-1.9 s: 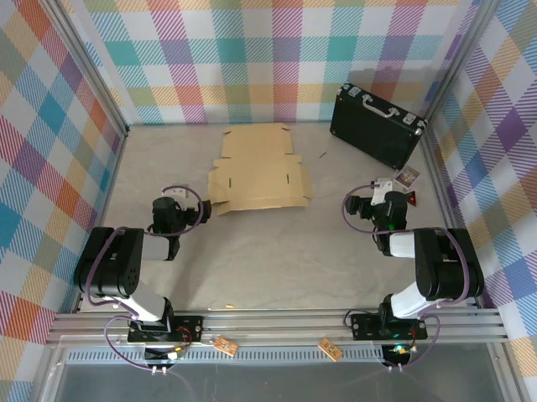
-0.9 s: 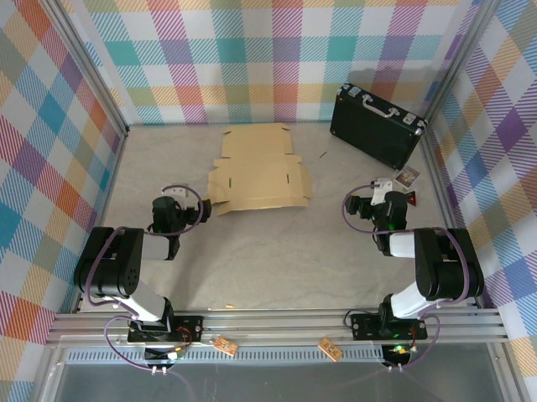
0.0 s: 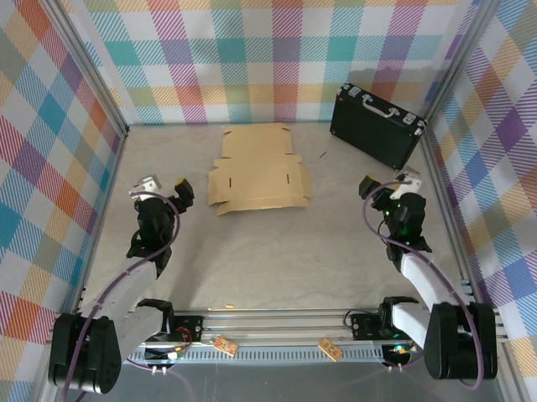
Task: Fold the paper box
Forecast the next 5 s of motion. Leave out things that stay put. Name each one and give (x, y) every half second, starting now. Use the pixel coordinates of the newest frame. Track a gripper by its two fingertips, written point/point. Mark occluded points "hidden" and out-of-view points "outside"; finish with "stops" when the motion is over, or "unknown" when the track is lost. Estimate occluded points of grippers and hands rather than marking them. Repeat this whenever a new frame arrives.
flat cardboard box blank: (259, 169) (259, 169) (259, 169) (259, 169) (259, 168) (257, 164) (257, 156) (289, 149) (296, 244) stops
robot's left gripper: (153, 192)/(181, 181) (170, 182)/(193, 169) (164, 198)/(192, 190) (154, 219)/(185, 211) (152, 219)/(183, 211) (153, 219)/(184, 212) (155, 221)/(186, 214) (156, 221)/(187, 215) stops
robot's right gripper: (370, 177)/(395, 185) (337, 188)/(352, 203) (283, 215)/(298, 232) (267, 208)/(278, 224) (260, 198)/(269, 212) (259, 195)/(265, 203) (264, 185)/(264, 185) (298, 153)/(298, 153) (298, 159)/(298, 159) (325, 234)/(346, 237) (330, 254)/(355, 268)

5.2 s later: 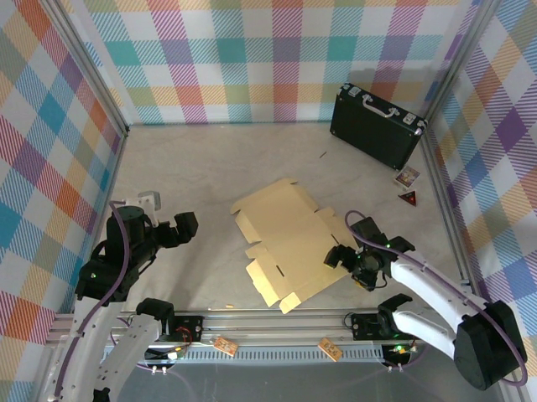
flat cardboard box blank: (296, 244) (283, 235) (269, 226) (260, 219) (255, 203) (332, 157) (348, 187) (328, 204) (308, 209) stops
robot's left gripper: (161, 221)/(192, 216) (162, 221)/(193, 216) (162, 221)/(193, 216) (163, 222)/(194, 217) (164, 222)/(195, 217) (164, 222)/(195, 217) (163, 222)/(194, 217) (160, 223)/(192, 218) (171, 221)/(199, 211) (201, 229)/(222, 218) (229, 213)/(247, 206)
robot's right gripper: (329, 265)/(354, 281) (314, 246)/(332, 262) (306, 234)/(316, 246) (301, 231)/(306, 239) (295, 217)/(295, 217) (342, 145)/(343, 145) (318, 188)/(318, 187) (253, 220)/(270, 209) (284, 230)/(290, 229) (274, 237)/(275, 237) (271, 237)/(273, 237)

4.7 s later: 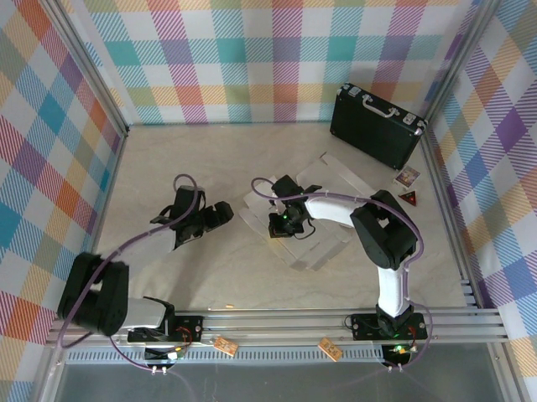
robot's left gripper: (210, 223)/(229, 213) (235, 207)/(252, 201) (242, 207)/(258, 201) (249, 208)/(261, 203) (256, 223)/(263, 219) (258, 227)/(261, 224) stops
robot's right gripper: (272, 237)/(274, 237) (271, 237)/(272, 237) (271, 238)/(272, 238) (271, 238)/(272, 238) (271, 238)/(272, 238) (271, 238)/(272, 238) (276, 232)/(280, 232) (294, 265)/(296, 264) (302, 282)/(303, 281) (289, 266)/(290, 266) (290, 264)/(291, 264)

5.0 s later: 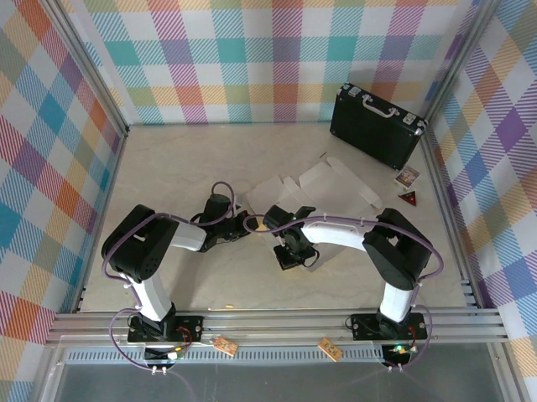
robot's left gripper: (258, 225)/(258, 225) (258, 224)/(259, 224) (258, 223)/(258, 223) (258, 223)/(258, 222) (258, 223)/(259, 222) (258, 222)/(259, 222) (258, 222)/(259, 222) (258, 222)/(259, 222) (258, 222)/(259, 222) (250, 225)/(254, 223) (226, 219)/(238, 215)
robot's right gripper: (290, 264)/(291, 264) (290, 263)/(290, 263) (287, 260)/(287, 260) (284, 263)/(284, 263) (283, 264)/(283, 264) (282, 266)/(282, 266) (282, 269)/(283, 269) (282, 263)/(283, 263) (281, 263)/(282, 263) (279, 249)/(284, 248) (288, 251)/(307, 249)

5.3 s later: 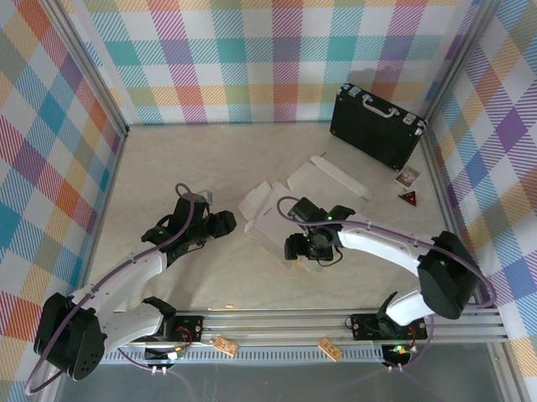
flat cardboard box blank: (304, 214) (296, 212) (273, 208) (255, 205) (259, 201) (257, 201) (255, 202) (254, 203) stops
robot's left gripper: (219, 225)/(233, 220) (215, 226)/(230, 221) (199, 237)/(213, 226) (193, 250)/(205, 237) (201, 250)/(210, 241) (205, 243)/(210, 238) (217, 234)/(221, 229) (222, 235)/(226, 230) (224, 240)/(228, 236) (222, 244)/(226, 240) (220, 245)/(224, 242)
robot's right gripper: (291, 256)/(314, 257) (294, 258)/(301, 259) (291, 243)/(291, 243) (290, 232)/(291, 232) (291, 232)/(291, 232) (288, 235)/(288, 235) (287, 237)/(287, 237) (285, 237)/(285, 237) (279, 235)/(291, 235) (292, 235)/(308, 234) (282, 250)/(294, 250)

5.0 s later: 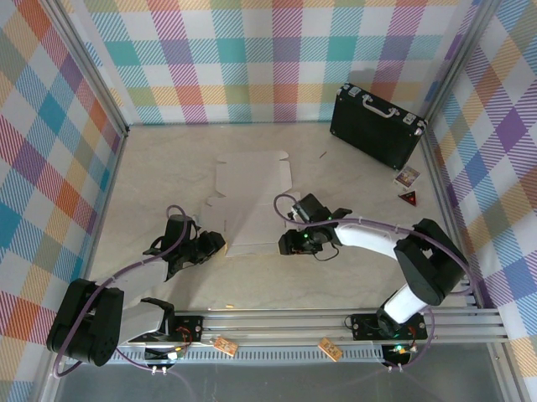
flat cardboard box blank: (253, 206) (253, 203) (258, 194) (266, 191) (268, 190) (265, 190) (260, 190) stops
robot's left gripper: (220, 245)/(224, 242) (219, 245)/(224, 241) (201, 236)/(213, 225) (195, 255)/(204, 239) (198, 255)/(201, 235) (205, 255)/(211, 236) (206, 244)/(211, 227) (195, 249)/(196, 229) (205, 239)/(207, 220) (217, 231)/(219, 217) (222, 224)/(223, 218)
robot's right gripper: (283, 250)/(294, 250) (287, 243)/(288, 243) (295, 228)/(295, 228) (297, 226)/(297, 226) (296, 223)/(297, 223) (294, 224)/(295, 224) (292, 223)/(292, 223) stops

